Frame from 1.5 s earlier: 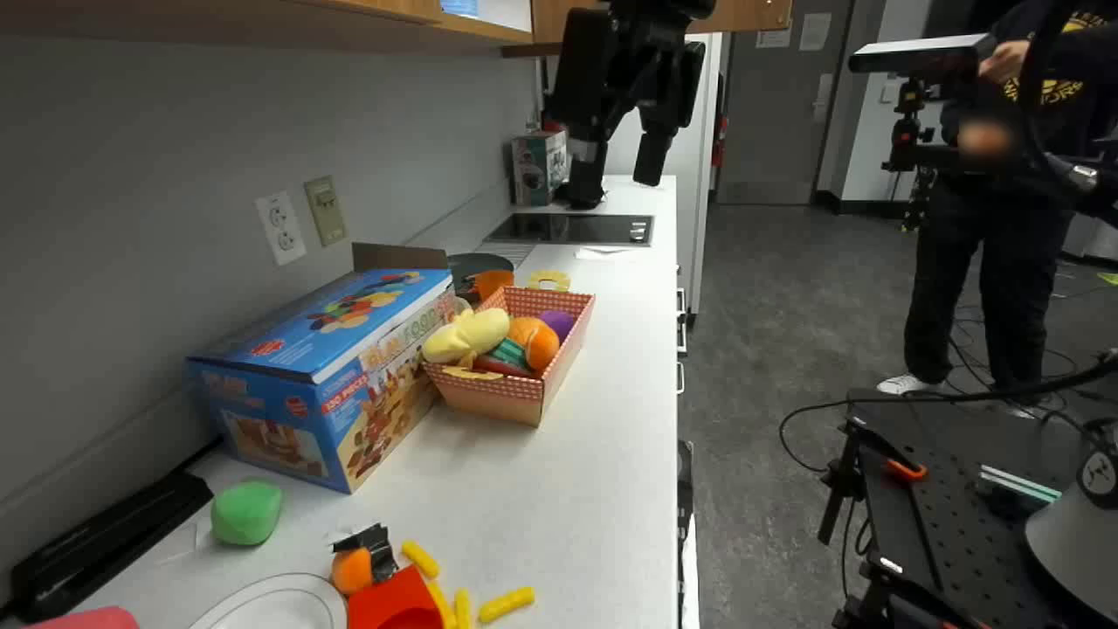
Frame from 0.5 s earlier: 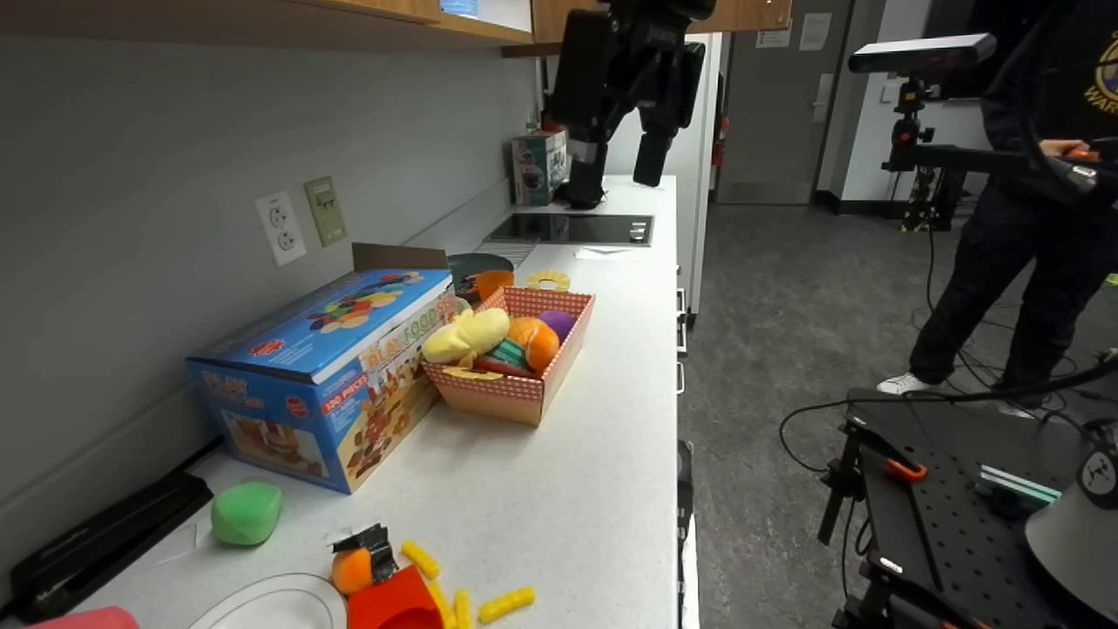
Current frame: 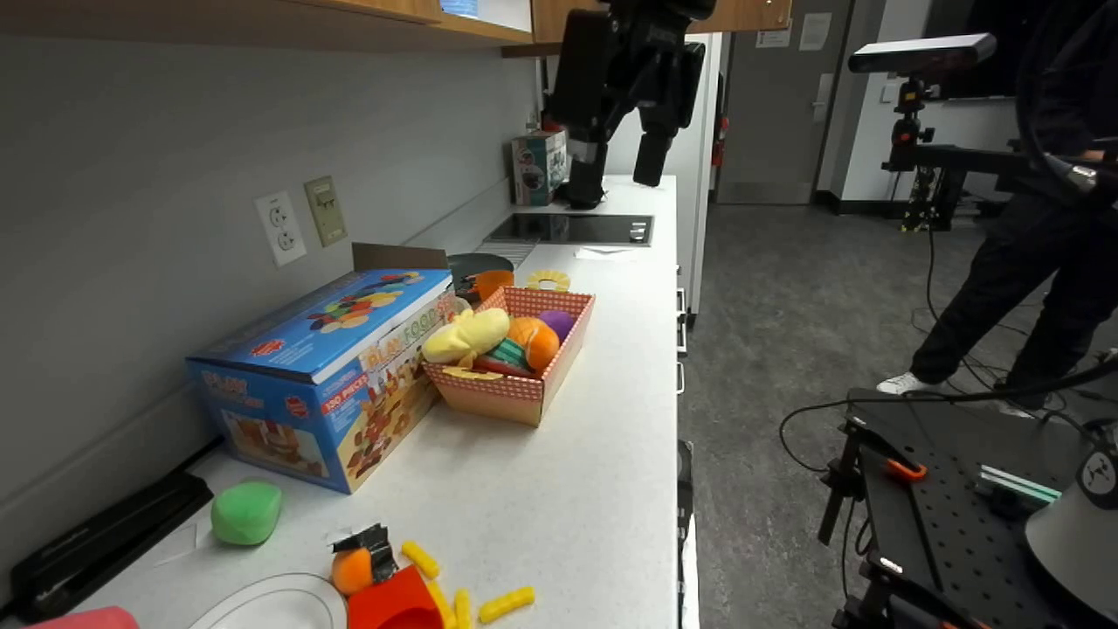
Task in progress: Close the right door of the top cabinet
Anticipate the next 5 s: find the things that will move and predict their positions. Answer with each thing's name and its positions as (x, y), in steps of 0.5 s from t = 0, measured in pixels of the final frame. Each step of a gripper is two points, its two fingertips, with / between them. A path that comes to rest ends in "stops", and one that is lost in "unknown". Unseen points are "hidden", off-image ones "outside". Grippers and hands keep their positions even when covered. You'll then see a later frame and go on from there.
black robot gripper: (583, 197)/(646, 183) (574, 194)/(640, 181) (564, 190)/(634, 178) (556, 187)/(629, 176) (578, 188)/(650, 172) (682, 108)/(743, 82) (707, 93)/(765, 61) (706, 70)/(765, 38) outside outside outside

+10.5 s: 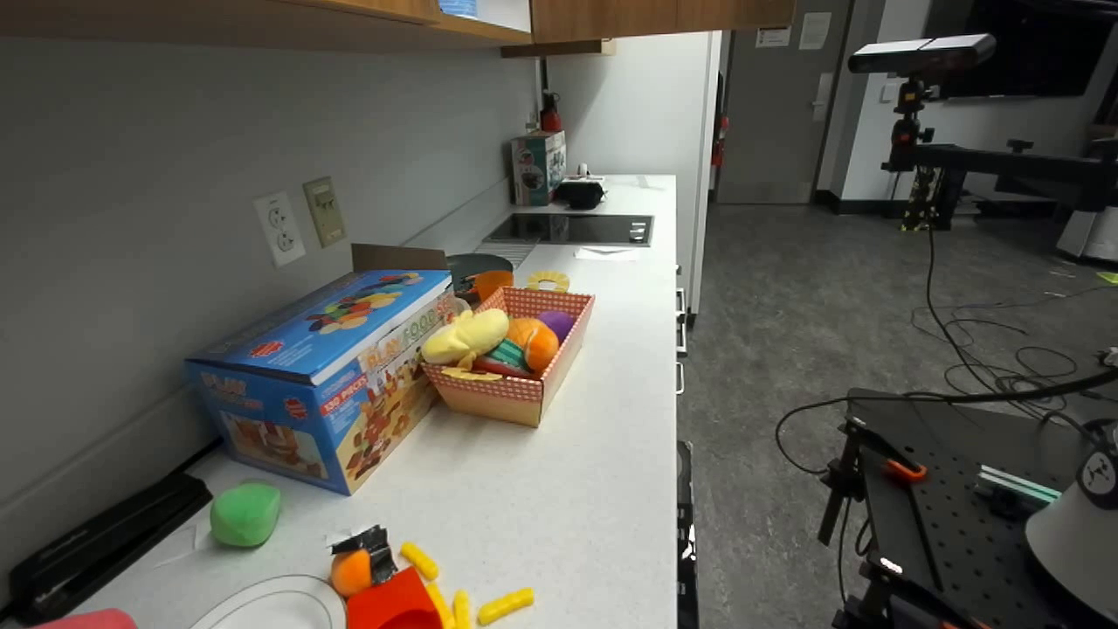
wooden cabinet door: (657, 16) (655, 14) (652, 14) (647, 12) (612, 12) (596, 12) (596, 12) (596, 12) (594, 12) (569, 13) (536, 14)

